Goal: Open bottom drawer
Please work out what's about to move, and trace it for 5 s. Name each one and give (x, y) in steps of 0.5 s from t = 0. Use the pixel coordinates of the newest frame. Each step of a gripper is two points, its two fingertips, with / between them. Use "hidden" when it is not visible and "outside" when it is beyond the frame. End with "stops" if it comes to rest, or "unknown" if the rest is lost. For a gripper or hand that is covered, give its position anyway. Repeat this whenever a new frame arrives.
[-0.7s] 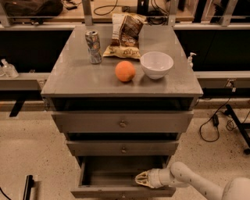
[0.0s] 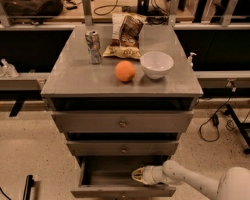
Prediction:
gray wooden drawer: (123, 175) (123, 175) (123, 175) (123, 175) (123, 176) (123, 177) (123, 179) stops
white gripper with yellow fingers: (132, 174)/(132, 177) (131, 174)/(132, 177) (130, 175)/(131, 177) (129, 176)/(130, 179) (129, 181)/(130, 184) (129, 185)/(131, 188) (130, 187)/(132, 190) (131, 189)/(132, 192) (131, 188)/(132, 191) (130, 185)/(131, 189) (129, 183)/(130, 186)

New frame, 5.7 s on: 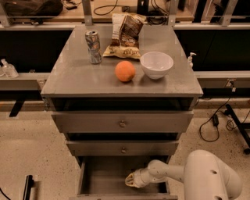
gray wooden drawer: (123, 180) (123, 180) (123, 180) (123, 183) (123, 185) stops
white gripper with yellow fingers: (125, 181)/(126, 184) (126, 185)/(127, 187) (126, 190)/(128, 193) (127, 195)/(129, 197) (128, 198)/(130, 198) stops

